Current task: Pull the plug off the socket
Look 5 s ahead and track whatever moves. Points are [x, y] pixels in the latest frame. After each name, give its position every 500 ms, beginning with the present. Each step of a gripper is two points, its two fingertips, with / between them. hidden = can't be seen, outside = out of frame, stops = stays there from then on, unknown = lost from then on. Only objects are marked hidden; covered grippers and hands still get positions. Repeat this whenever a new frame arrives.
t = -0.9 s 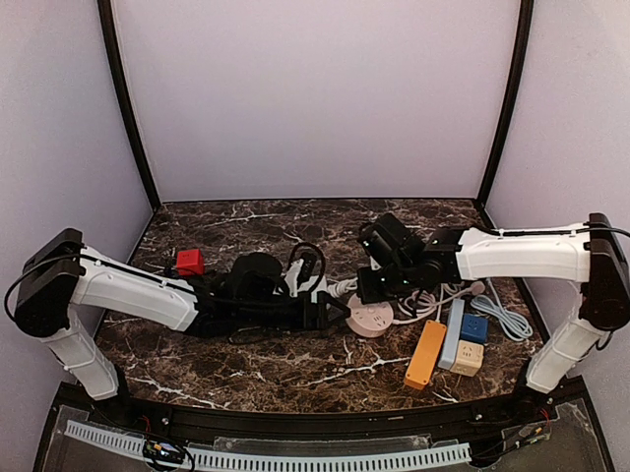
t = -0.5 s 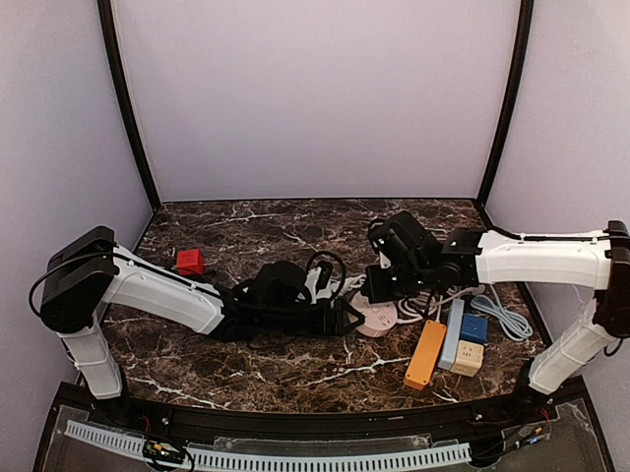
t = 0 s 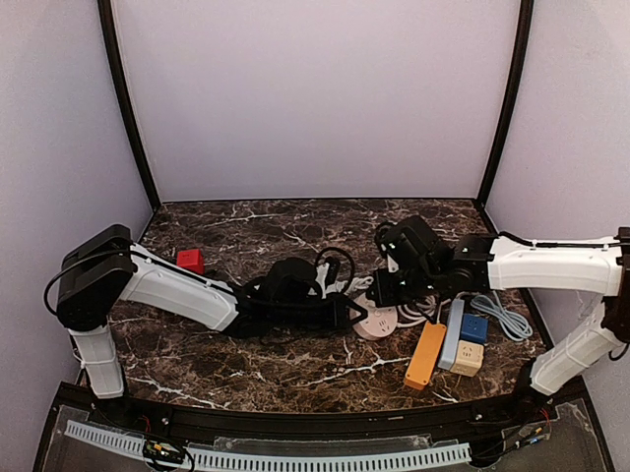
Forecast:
small white plug: hidden [375, 305] [379, 303] [380, 308] [379, 308] [383, 305] [384, 308] [386, 311] [387, 311] [380, 303] [382, 305]
right gripper: [366, 293]/[370, 300] [369, 295]/[372, 302] [374, 293]/[377, 300] [374, 297]/[378, 305] [375, 298]/[379, 306] [378, 295]/[381, 302] [380, 298]/[383, 305] [382, 301]/[386, 308] [383, 301]/[387, 308] [375, 295]/[379, 301] [378, 297]/[382, 303]

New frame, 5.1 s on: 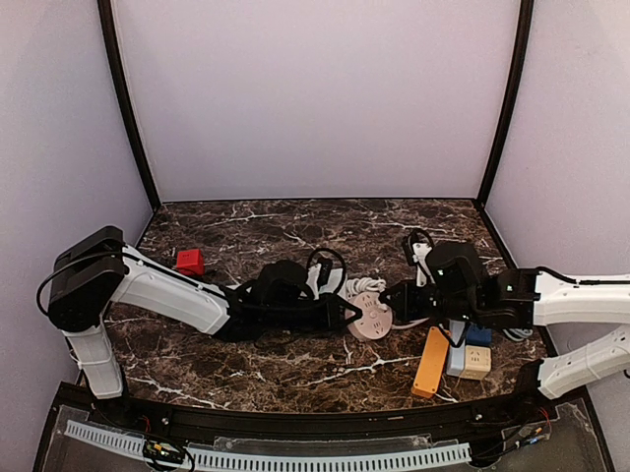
round pink socket: [369, 317] [368, 319] [364, 324] [360, 337] stops
small white plug: [383, 306] [383, 308] [381, 295] [379, 287] hidden hidden hidden hidden hidden hidden hidden
white power strip with colored outlets: [286, 291] [285, 290] [287, 290] [287, 291] [287, 298] [287, 300] [287, 300] [290, 296] [306, 270] [314, 258] [314, 258]
left gripper: [362, 312]/[362, 317] [361, 313]/[361, 318] [359, 318]/[359, 323] [351, 323]/[351, 328] [319, 302]/[319, 307] [295, 301]/[295, 306] [304, 311]/[304, 317] [317, 308]/[317, 313] [326, 274]/[326, 279] [311, 235]/[311, 240] [239, 208]/[238, 213]
right gripper: [379, 297]/[383, 304] [378, 300]/[382, 307] [376, 287]/[380, 294] [374, 273]/[378, 280] [377, 236]/[377, 245] [365, 229]/[365, 235] [367, 242]/[368, 248] [378, 249]/[378, 254] [382, 253]/[382, 258] [390, 252]/[391, 257] [425, 238]/[426, 244]

